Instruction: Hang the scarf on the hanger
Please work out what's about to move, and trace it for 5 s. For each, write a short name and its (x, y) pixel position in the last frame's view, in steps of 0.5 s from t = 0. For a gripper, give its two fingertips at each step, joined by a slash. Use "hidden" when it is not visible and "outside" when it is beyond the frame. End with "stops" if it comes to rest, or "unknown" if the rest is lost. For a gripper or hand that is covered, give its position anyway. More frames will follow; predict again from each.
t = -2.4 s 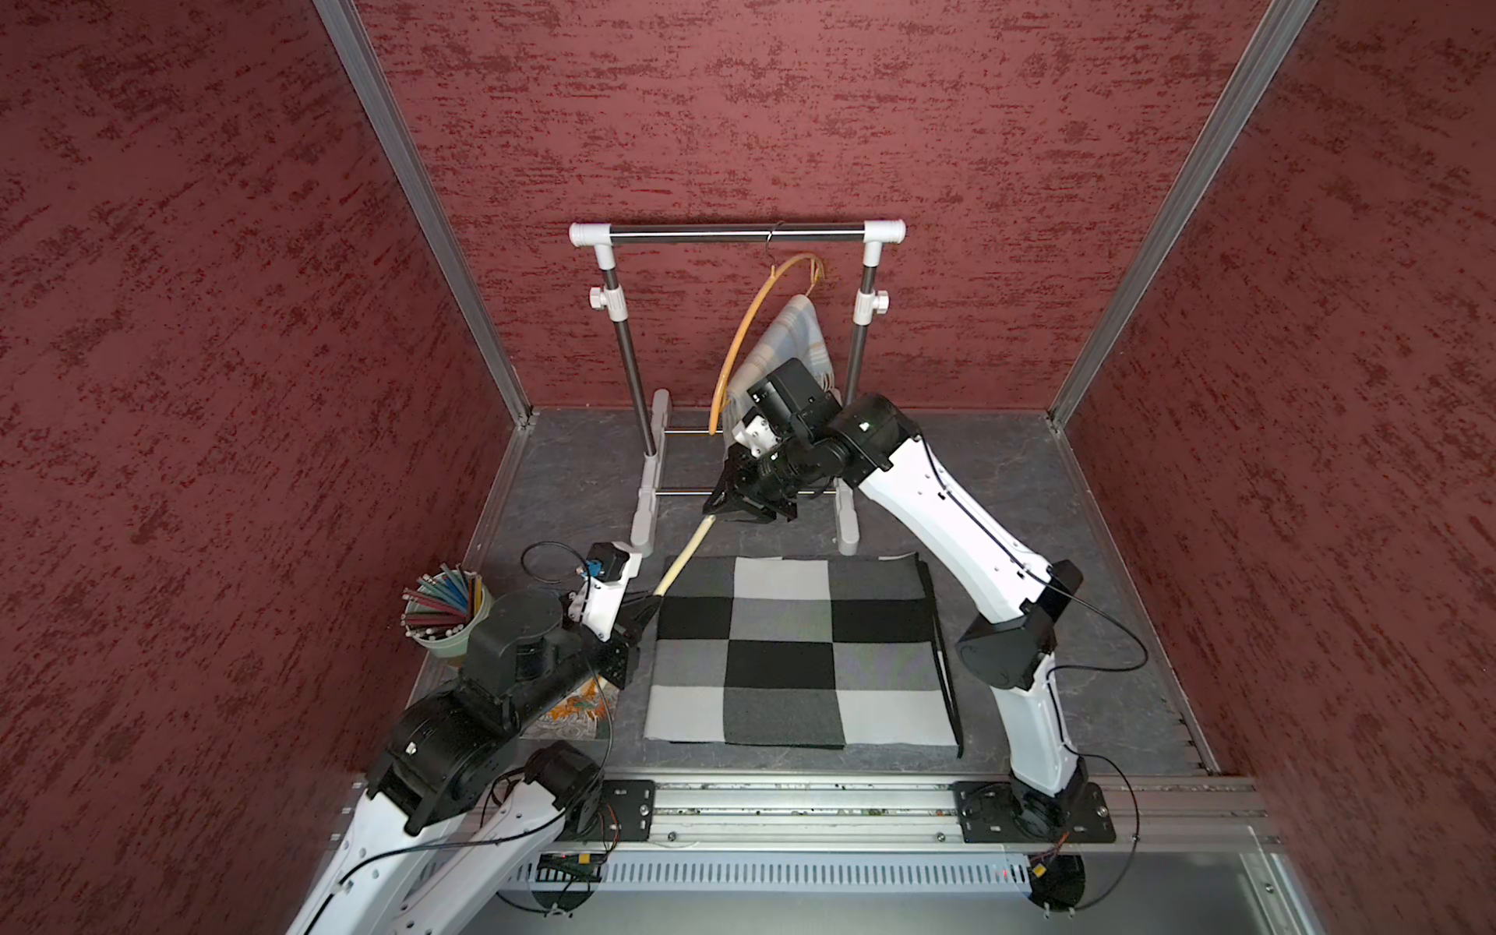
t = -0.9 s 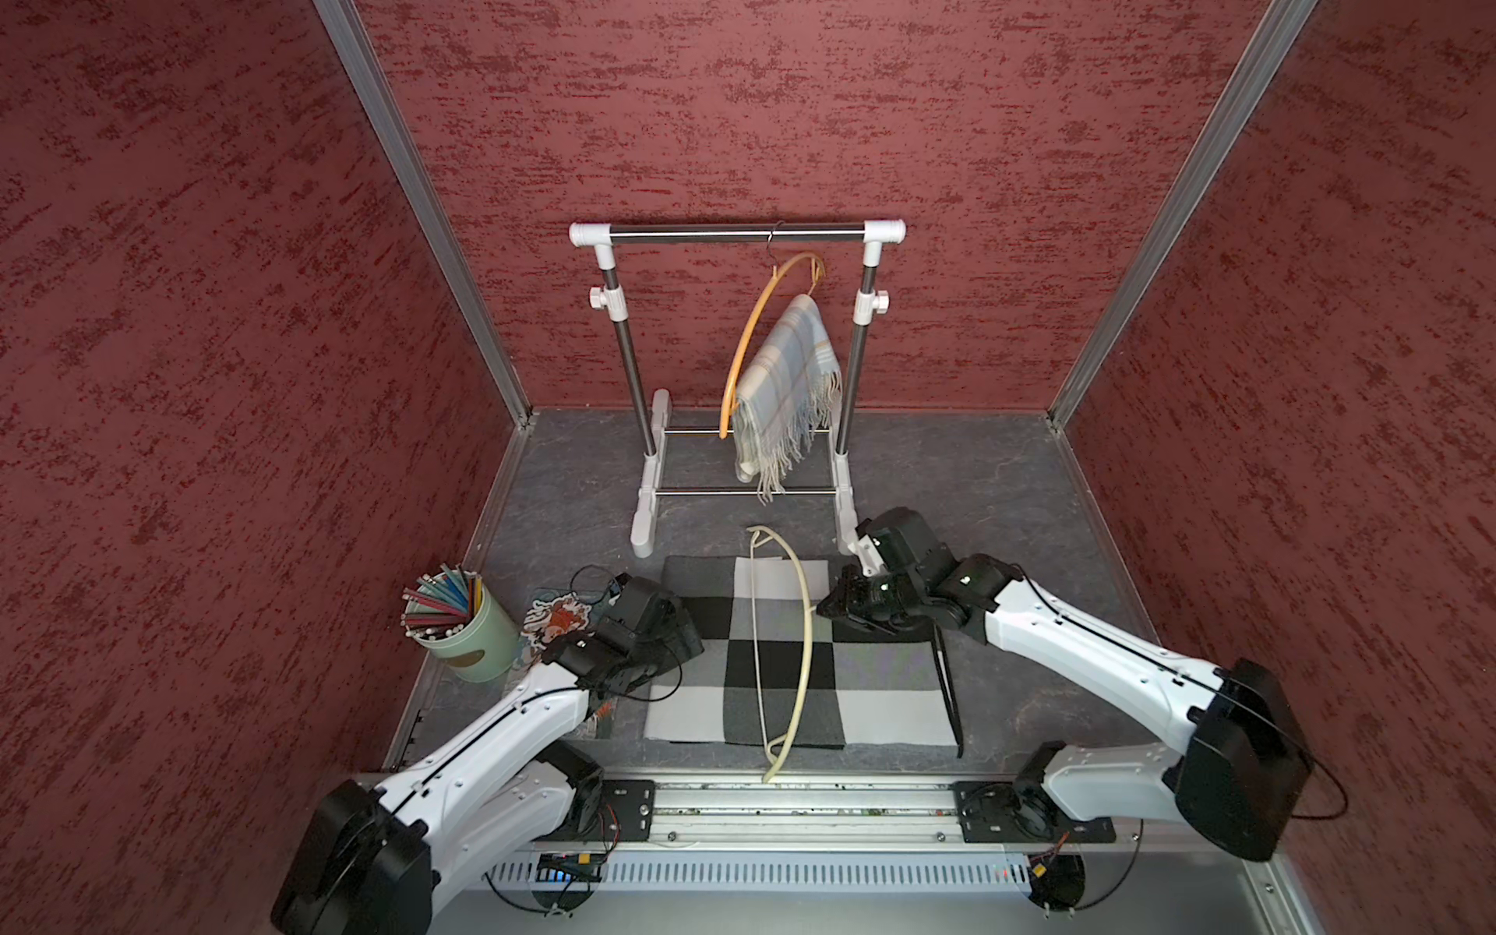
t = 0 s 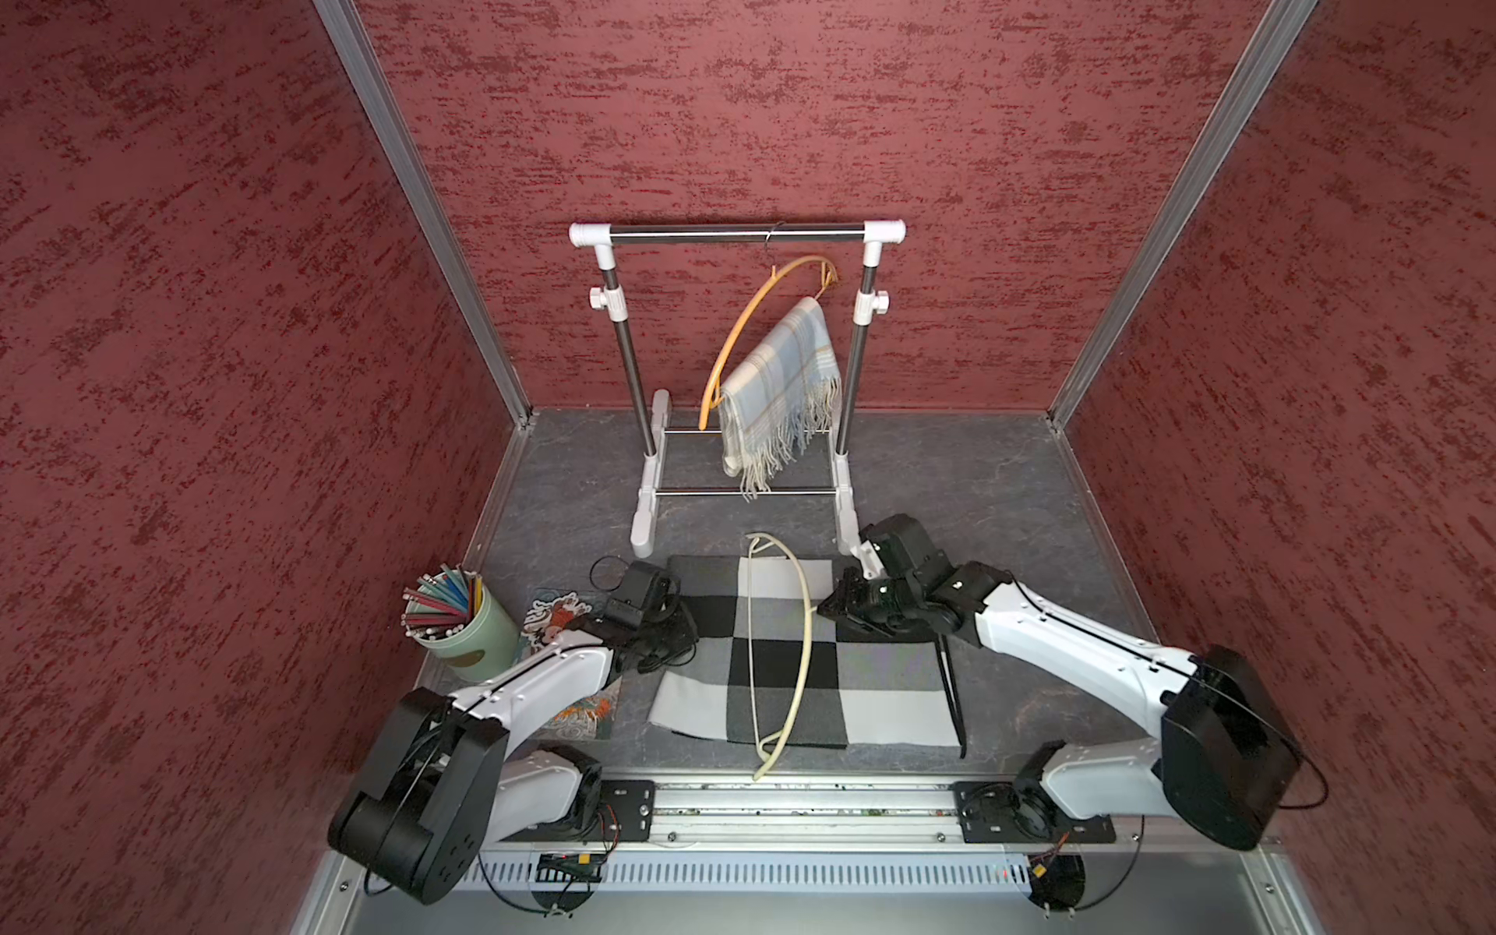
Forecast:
black and grey checkered scarf: (804, 652) (841, 658) (852, 657) stops
robot's left gripper: (693, 637)/(695, 637) (806, 635)/(808, 635) (813, 639)/(821, 637) (767, 604)/(790, 597) (772, 692)/(782, 691) (795, 695)/(806, 695) (727, 697)/(765, 691) (782, 691)/(784, 691) (797, 697)/(832, 698) (745, 625)/(784, 618) (777, 639)/(818, 635)

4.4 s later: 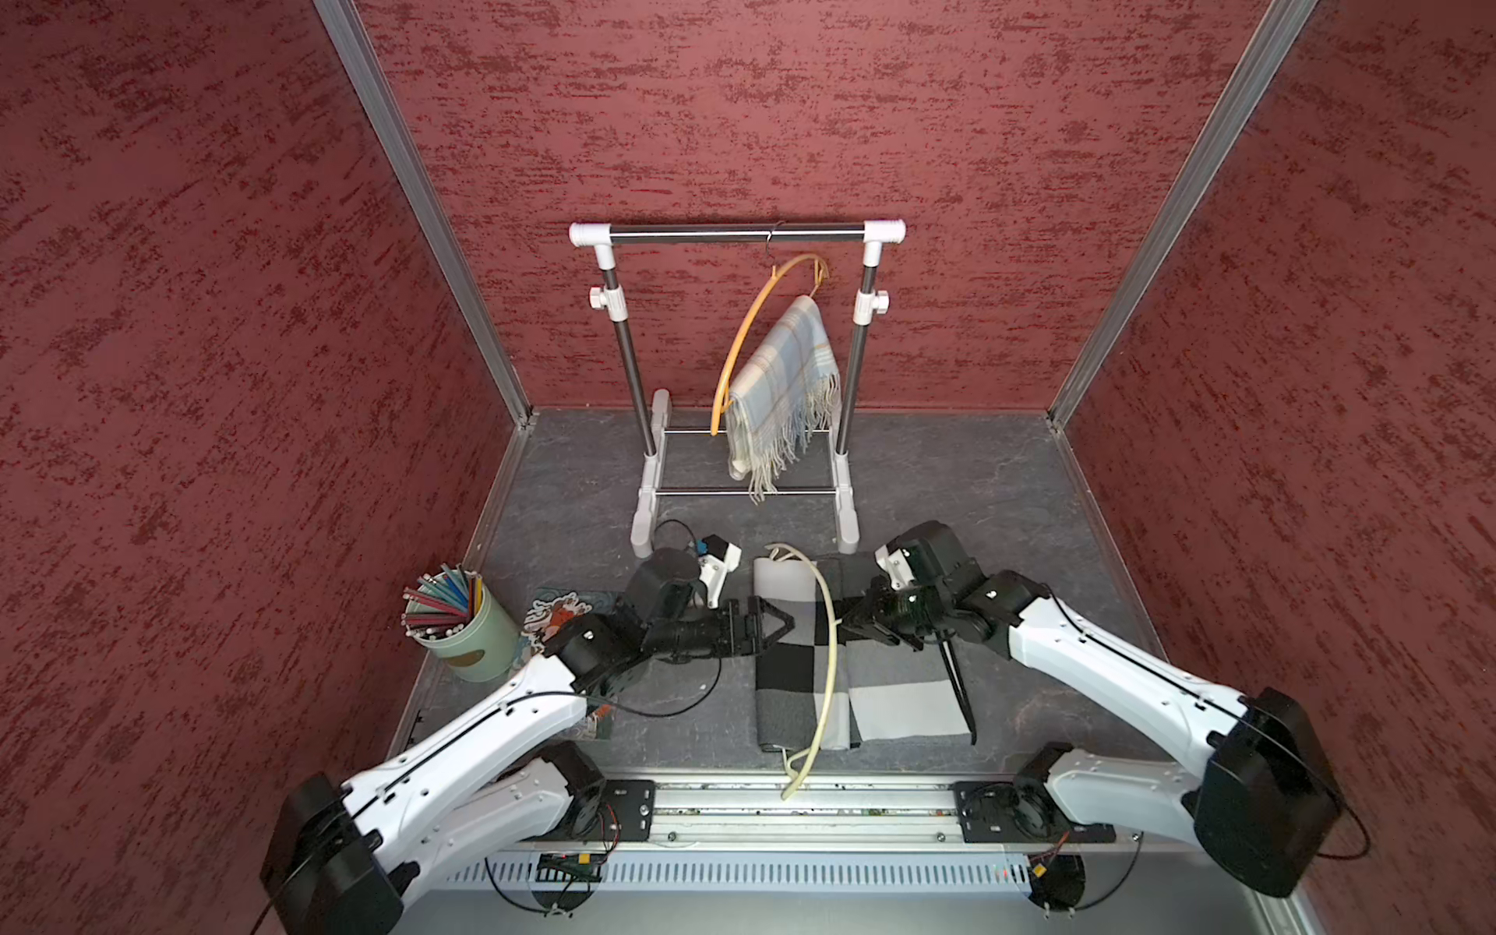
black and grey checkered scarf: (858, 654) (858, 654) (858, 654) (857, 654) (852, 654) (851, 654) (849, 654) (849, 654) (796, 628) (763, 622) (755, 632)
cream hanger: (802, 666) (795, 666) (777, 662) (763, 660) (750, 657) (748, 657) (748, 659) (744, 661) (714, 623) (693, 610) (683, 621)
robot's left gripper: (753, 631)/(793, 627) (772, 640)/(815, 633) (770, 657)/(813, 661) (746, 651)/(774, 652) (744, 648)/(750, 648) (740, 649)/(746, 649) (741, 648)/(747, 648) (739, 648)/(745, 647) (706, 603)/(713, 602) (676, 576)/(683, 575) (673, 580)/(680, 578)
robot's right gripper: (843, 624)/(844, 625) (803, 602)/(827, 623) (762, 582)/(779, 609) (750, 592)/(771, 616) (819, 589)/(851, 608) (822, 633)/(854, 649) (809, 640)/(827, 651) (804, 641)/(811, 647) (797, 597)/(798, 598) (802, 592)/(803, 594) (799, 615)/(800, 616)

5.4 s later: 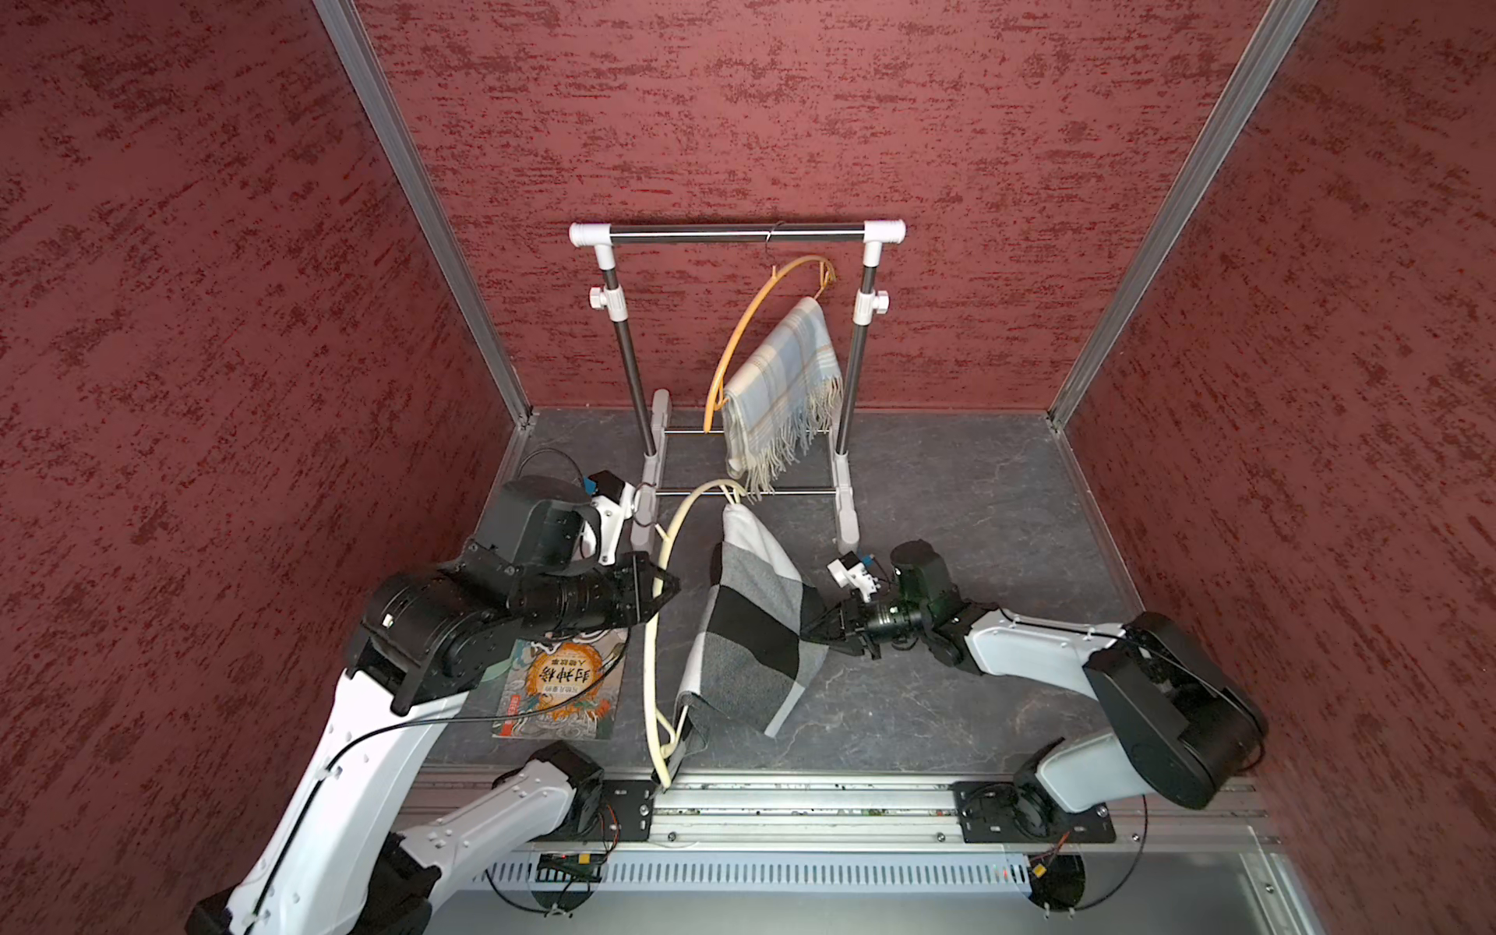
black and grey checkered scarf: (755, 633) (758, 624) (760, 616) (755, 600) (741, 584) (726, 596) (723, 637) (726, 619) (731, 604) (736, 589) (758, 609)
cream hanger: (678, 626) (674, 610) (676, 593) (680, 575) (686, 562) (692, 574) (686, 611) (694, 590) (706, 573) (718, 556) (759, 568)
robot's left gripper: (668, 584)/(675, 583) (664, 571)/(671, 570) (667, 558)/(675, 558) (669, 549)/(676, 550) (675, 527)/(683, 527) (694, 539)/(700, 540) (693, 564)/(700, 563) (691, 541)/(698, 540) (698, 532)/(705, 531) (661, 532)/(718, 518) (699, 579)/(717, 569)
robot's right gripper: (802, 635)/(803, 636) (817, 630)/(818, 631) (831, 639)/(831, 640) (834, 642)/(834, 644) (823, 618)/(843, 638) (834, 610)/(854, 616) (840, 581)/(852, 566) (744, 580)/(759, 558) (664, 632)/(684, 620) (678, 616)/(681, 615) (785, 623)/(787, 621)

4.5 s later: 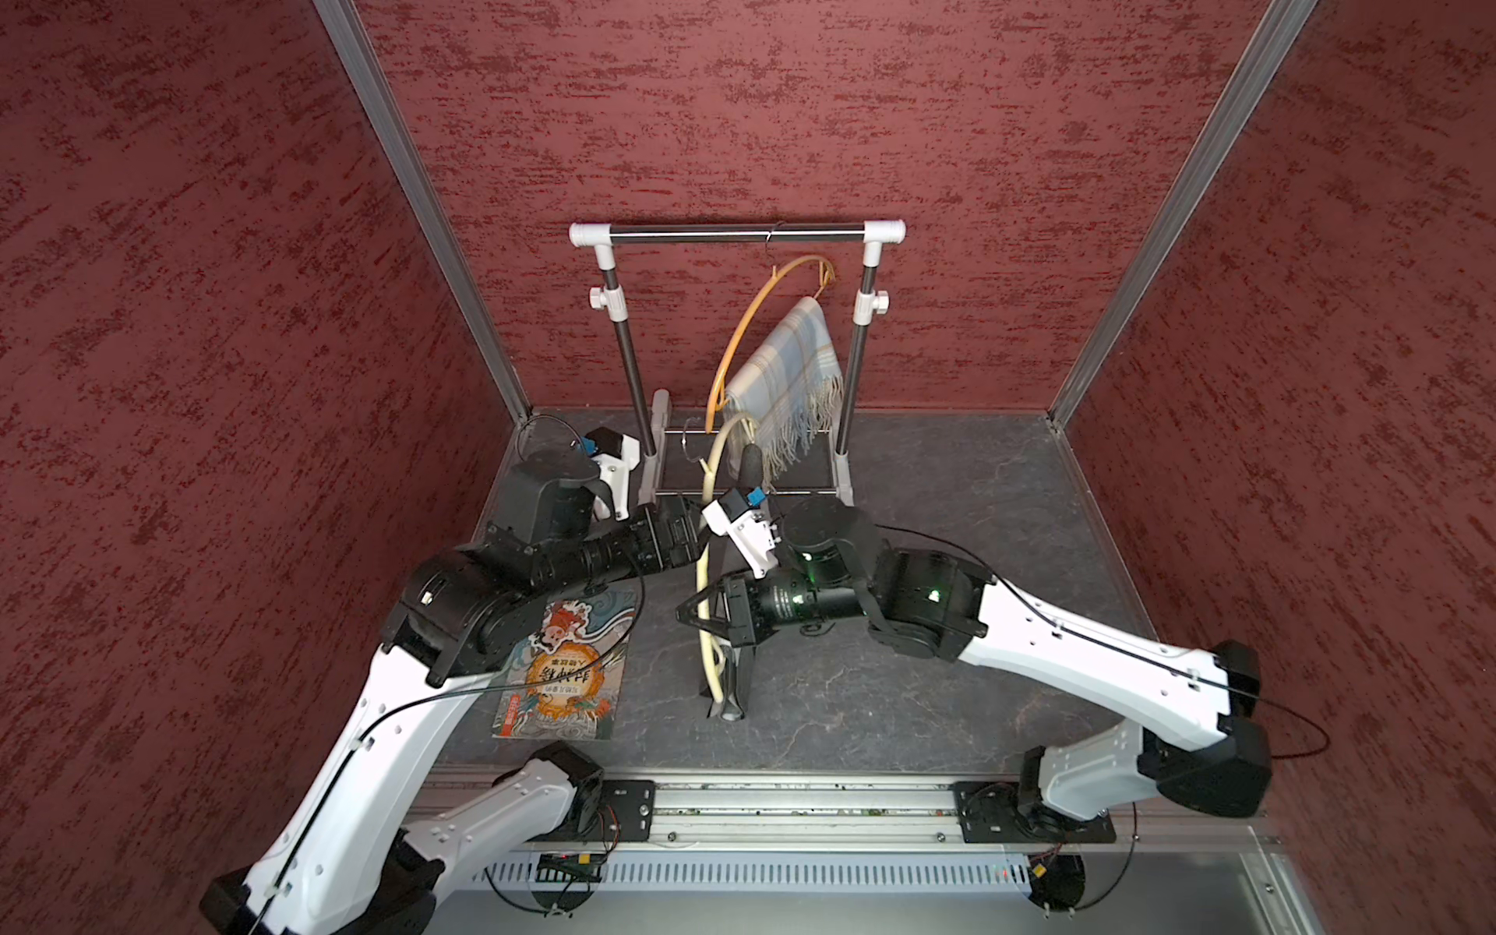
black and grey checkered scarf: (736, 589) (758, 609) (779, 630) (775, 620) (778, 613) (780, 607) (786, 605) (791, 598) (751, 579) (679, 519) (687, 471)
cream hanger: (718, 556) (759, 568) (801, 579) (795, 568) (795, 565) (795, 562) (797, 563) (801, 561) (738, 522) (647, 443) (672, 377)
robot's left gripper: (661, 532)/(718, 518) (699, 579)/(717, 569) (774, 587)/(776, 570) (762, 589)/(766, 575) (778, 599)/(781, 585) (782, 590)/(782, 589) (772, 605)/(772, 605) (773, 618)/(775, 613) (658, 577)/(674, 554) (640, 616)/(668, 585) (647, 628)/(676, 599)
robot's right gripper: (678, 616)/(681, 615) (785, 623)/(787, 621) (783, 625)/(784, 625) (770, 602)/(770, 601) (767, 601)/(767, 601) (768, 603)/(768, 602) (773, 604)/(773, 603) (778, 604)/(778, 604) (724, 565)/(724, 566) (596, 450)/(597, 452) (662, 361)/(663, 365)

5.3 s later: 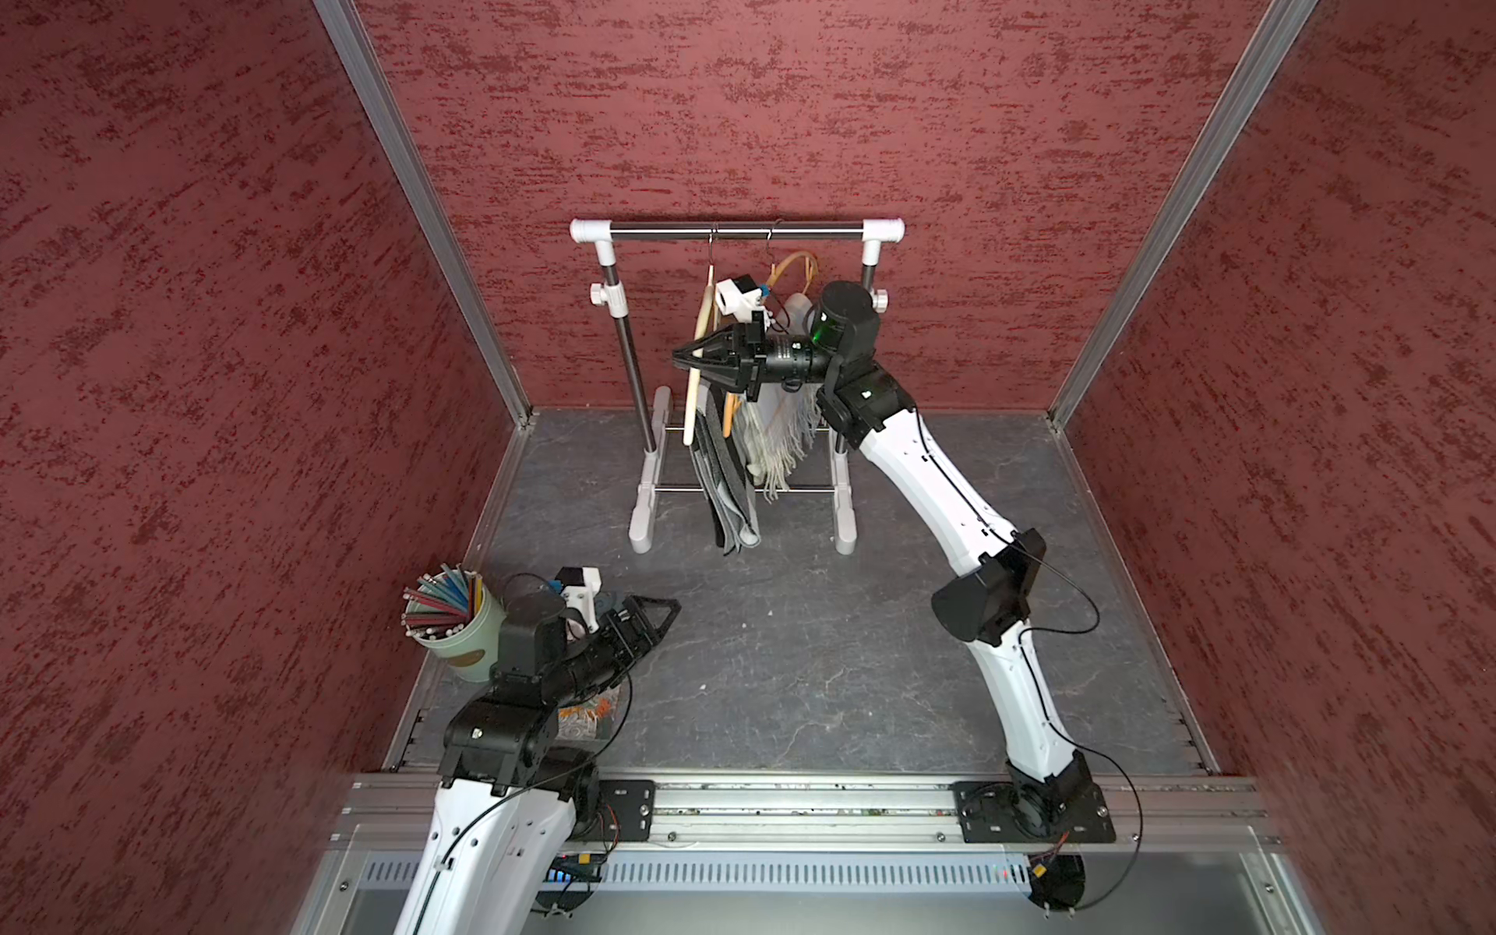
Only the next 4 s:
black and grey checkered scarf: (725, 456) (676, 444) (718, 421) (748, 486) (762, 453) (750, 472) (762, 465) (777, 466) (741, 467)
cream hanger: (701, 353) (697, 341) (720, 348) (760, 402) (783, 409) (773, 414) (782, 412) (790, 421) (760, 421)
orange hanger: (764, 332) (764, 332) (771, 330) (792, 381) (811, 376) (813, 396) (823, 409) (824, 417) (799, 418)
pale plaid fringed scarf: (783, 395) (781, 397) (788, 393) (774, 421) (806, 428) (800, 449) (808, 455) (820, 464) (790, 470)
white and steel clothes rack: (741, 372) (741, 372) (741, 374) (750, 432) (767, 444) stops
robot's left gripper: (649, 636)/(679, 607) (651, 638)/(680, 608) (652, 639)/(683, 608) (632, 608)/(668, 579) (631, 592)/(668, 563) (600, 575)/(647, 551) (568, 542)/(623, 527) (584, 525)/(637, 521) (585, 523)/(638, 520)
robot's right gripper: (679, 348)/(679, 352) (681, 331)/(680, 335) (692, 335)/(686, 369) (789, 504)/(795, 479) (808, 583)/(827, 544) (862, 588)/(908, 562) (970, 549)/(1030, 556) (962, 520)/(1017, 527) (960, 520)/(1015, 526)

